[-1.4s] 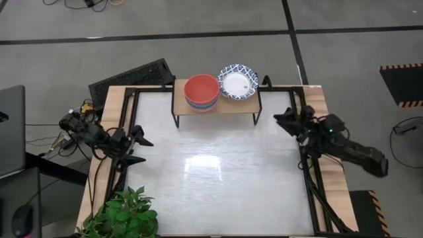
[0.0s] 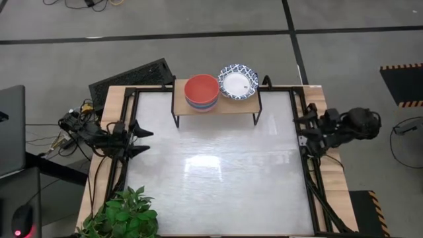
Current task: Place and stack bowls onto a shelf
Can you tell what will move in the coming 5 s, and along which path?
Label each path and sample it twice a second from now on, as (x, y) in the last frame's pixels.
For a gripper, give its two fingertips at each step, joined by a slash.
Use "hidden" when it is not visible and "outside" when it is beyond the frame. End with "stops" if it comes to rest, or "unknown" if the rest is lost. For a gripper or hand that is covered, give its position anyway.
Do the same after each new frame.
left gripper: (154, 134)/(151, 147) (158, 140)/(154, 154) (163, 147)/(157, 161) (163, 149)/(158, 163) stops
right gripper: (293, 120)/(296, 133) (282, 128)/(285, 139) (272, 136)/(274, 145) (269, 134)/(270, 142) (266, 133)/(266, 140) stops

